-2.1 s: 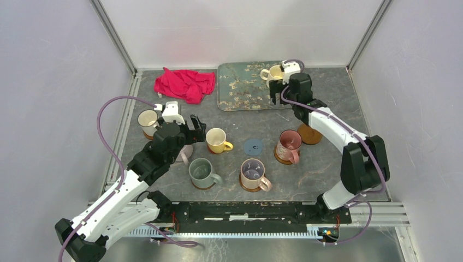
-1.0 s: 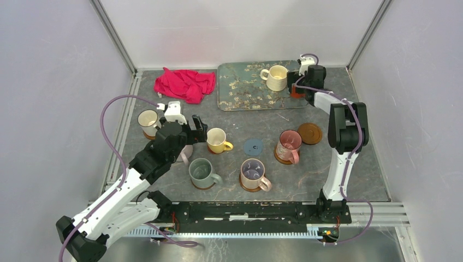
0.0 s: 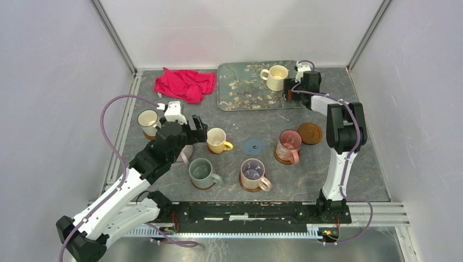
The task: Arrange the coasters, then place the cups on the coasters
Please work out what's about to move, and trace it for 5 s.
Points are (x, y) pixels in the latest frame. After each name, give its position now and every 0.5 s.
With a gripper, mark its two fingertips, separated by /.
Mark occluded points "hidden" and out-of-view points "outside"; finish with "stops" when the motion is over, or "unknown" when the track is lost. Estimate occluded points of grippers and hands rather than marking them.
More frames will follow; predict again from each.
small orange cup: (294, 93) (287, 94) (280, 95) (273, 93) (264, 91) (261, 92) (263, 94) stops
robot's left gripper: (185, 126)/(206, 125) (185, 126)/(206, 125) (185, 126)/(206, 125) (185, 126)/(206, 125) (189, 127)/(210, 126) (202, 122)/(221, 120) stops
robot's right gripper: (283, 95)/(299, 93) (273, 100)/(285, 99) (278, 102)/(281, 102) (272, 103)/(272, 103) (261, 99)/(261, 99) (259, 97)/(259, 97) (262, 100)/(262, 100) (264, 103)/(267, 103) (263, 99)/(268, 99) stops

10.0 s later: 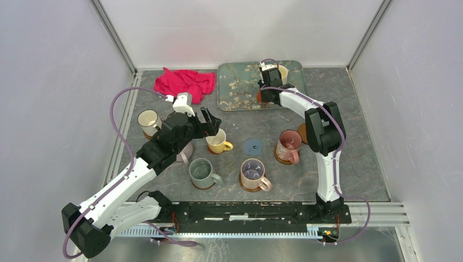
small orange cup: (264, 97) (264, 97) (264, 97) (264, 97) (262, 95) (251, 83) (243, 79) (241, 80) (238, 82) stops
robot's left gripper: (201, 121)/(220, 120) (201, 122)/(220, 121) (201, 122)/(220, 121) (201, 122)/(220, 121) (200, 123)/(219, 121) (204, 120)/(222, 117) (218, 103)/(228, 99) (232, 100)/(236, 96) (236, 98)/(238, 95) stops
robot's right gripper: (263, 98)/(267, 97) (263, 98)/(267, 97) (264, 99)/(267, 98) (263, 99)/(267, 99) (263, 100)/(265, 100) (252, 84)/(254, 84) (244, 87)/(245, 87) (242, 89)/(242, 90) (238, 92)/(238, 93) stops

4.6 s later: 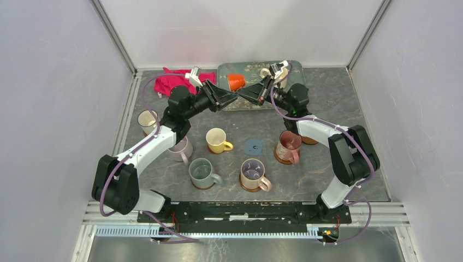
small orange cup: (236, 83) (235, 83) (234, 85) (232, 91) (245, 115) (252, 120) (255, 122) (255, 122) (255, 122) (255, 122) (250, 122)
robot's left gripper: (237, 97)/(239, 94) (237, 96)/(238, 94) (237, 96)/(237, 95) (236, 96)/(237, 96) (237, 99)/(237, 99) (232, 104)/(235, 102) (225, 107)/(235, 104) stops
robot's right gripper: (236, 92)/(236, 93) (235, 92)/(235, 93) (235, 92)/(235, 93) (234, 92)/(235, 95) (237, 101)/(241, 103) (252, 95)/(266, 95) (254, 118)/(267, 112) (257, 124)/(266, 118) (258, 128)/(264, 124) (258, 126)/(261, 123) (254, 125)/(255, 124)

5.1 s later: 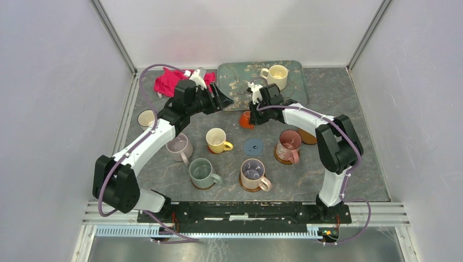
small orange cup: (247, 120) (248, 122) (250, 126) (250, 126) (251, 128) (255, 133) (261, 142) (261, 142) (250, 130) (247, 125) (247, 125)
blue round coaster: (253, 147) (253, 147) (253, 147) (253, 147) (253, 147) (253, 150) (254, 156) stops
robot's left gripper: (223, 104)/(233, 101) (221, 104)/(230, 100) (221, 105)/(229, 99) (220, 103)/(228, 98) (220, 104)/(228, 99) (219, 105)/(227, 100) (216, 107)/(224, 102) (217, 108)/(225, 102) (215, 113)/(224, 107) (214, 111)/(223, 106) (211, 109)/(220, 103)
robot's right gripper: (250, 122)/(252, 122) (246, 112)/(246, 112) (247, 113)/(252, 112) (249, 120)/(264, 114) (243, 121)/(255, 117) (239, 112)/(239, 112) (249, 126)/(259, 120) (257, 143)/(268, 138) (250, 129)/(254, 126) (241, 125)/(254, 114) (241, 129)/(253, 121)

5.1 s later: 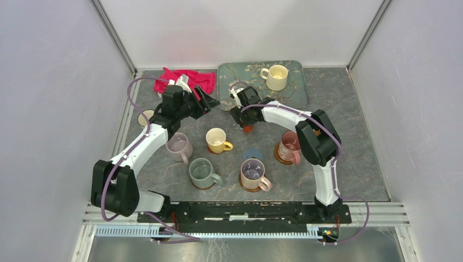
small orange cup: (247, 124) (247, 124) (246, 119) (246, 117) (247, 120) (247, 124) (247, 126) (250, 128) (254, 131) stops
robot's right gripper: (240, 127)/(252, 120) (241, 123)/(249, 117) (242, 118)/(251, 113) (240, 117)/(247, 114) (247, 121)/(254, 116) (242, 119)/(254, 110) (241, 119)/(254, 113) (240, 116)/(242, 116) (240, 118)/(244, 116) (259, 127)/(268, 123) (253, 131)/(265, 129)

